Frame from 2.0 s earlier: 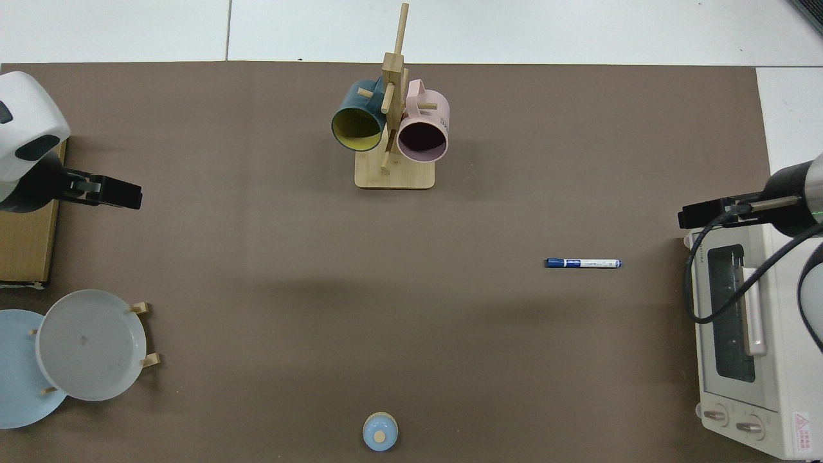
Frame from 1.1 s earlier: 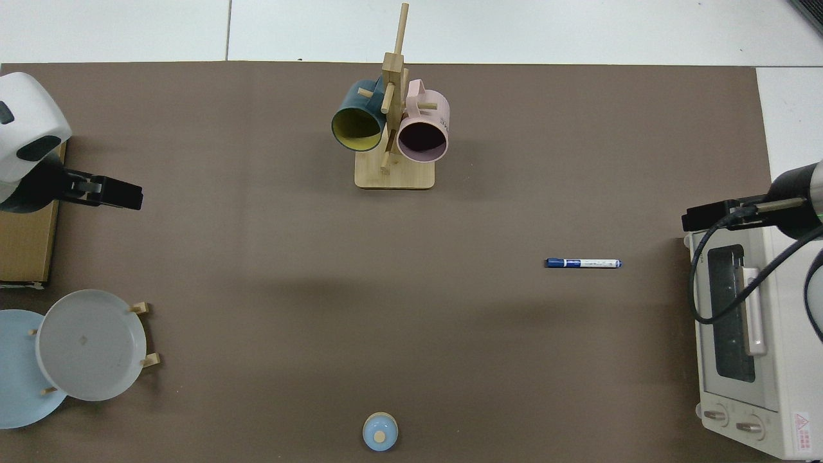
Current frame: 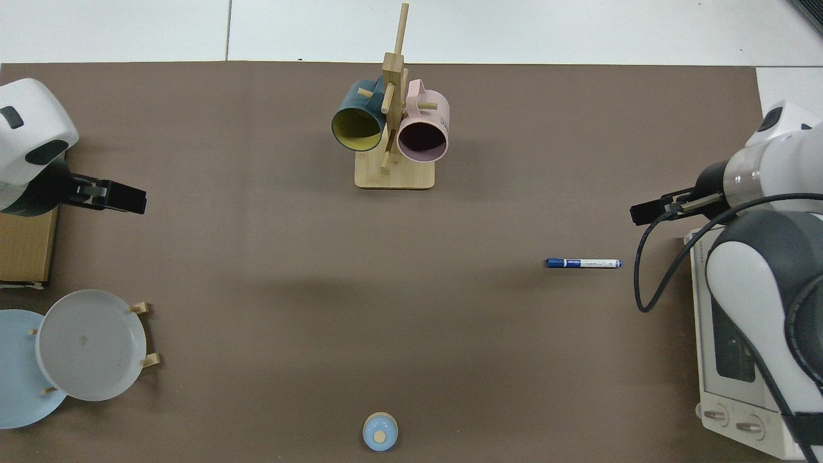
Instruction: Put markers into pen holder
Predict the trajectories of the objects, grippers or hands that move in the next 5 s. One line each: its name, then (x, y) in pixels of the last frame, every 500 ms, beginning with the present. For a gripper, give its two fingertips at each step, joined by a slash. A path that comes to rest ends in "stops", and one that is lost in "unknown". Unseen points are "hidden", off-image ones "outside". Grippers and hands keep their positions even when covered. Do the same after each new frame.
robot's left gripper: (141, 206)/(74, 197) (141, 206)/(74, 197) (141, 207)/(75, 198) (142, 209)/(76, 200) (135, 212)/(69, 205) (134, 214)/(68, 206) (134, 214)/(69, 207) (136, 215)/(71, 208) (140, 215)/(75, 208) (140, 215)/(75, 208) (152, 216)/(90, 207)
robot's right gripper: (690, 202)/(636, 216) (659, 199)/(613, 219) (638, 207)/(593, 224) (636, 231)/(589, 223) (638, 255)/(600, 223) (622, 269)/(594, 232) (622, 275)/(601, 236) (621, 282)/(606, 246) (622, 266)/(619, 257) (617, 265)/(615, 259) (608, 261)/(605, 254)

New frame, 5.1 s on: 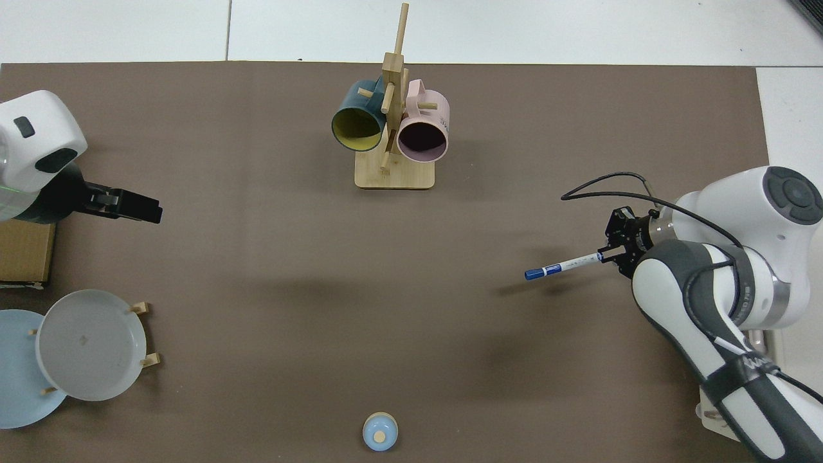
blue and white marker: (566, 265) (511, 263) (459, 264) (418, 275) (392, 296) (383, 304) (382, 305) (381, 308) (373, 303) (336, 286) (277, 270)
robot's left gripper: (158, 215)/(97, 206) (221, 226)/(167, 201) (260, 240)/(223, 197) (339, 296)/(316, 237) (374, 323)/(353, 262) (381, 330)/(366, 281) (378, 320)/(371, 296) (377, 319)/(373, 307) (366, 314)/(362, 302) (332, 299)/(328, 288) (267, 283)/(262, 273)
robot's right gripper: (604, 259)/(601, 252) (554, 255)/(551, 248) (512, 266)/(510, 257) (468, 281)/(467, 272) (445, 298)/(444, 289) (440, 306)/(438, 297) (440, 306)/(438, 296) (440, 304)/(439, 295) (453, 319)/(443, 269) (558, 284)/(524, 234) (643, 262)/(594, 234)

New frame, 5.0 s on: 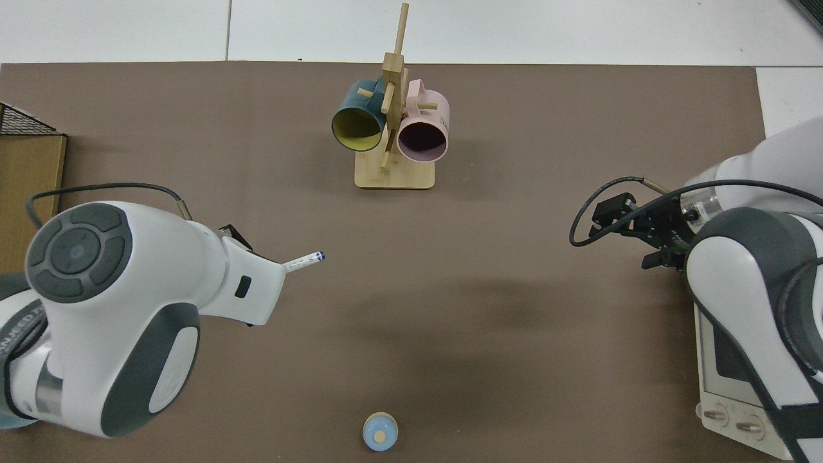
blue and white marker: (278, 270) (158, 250) (67, 239) hidden hidden hidden hidden hidden hidden hidden hidden
robot's left gripper: (267, 283)/(262, 273) (140, 264)/(135, 253) (17, 249)/(14, 236) outside outside outside outside outside outside (49, 205)/outside (122, 204)/(53, 201)
robot's right gripper: (643, 263)/(594, 234) (673, 238)/(614, 228) (724, 231)/(656, 234) (738, 227)/(668, 230) stops

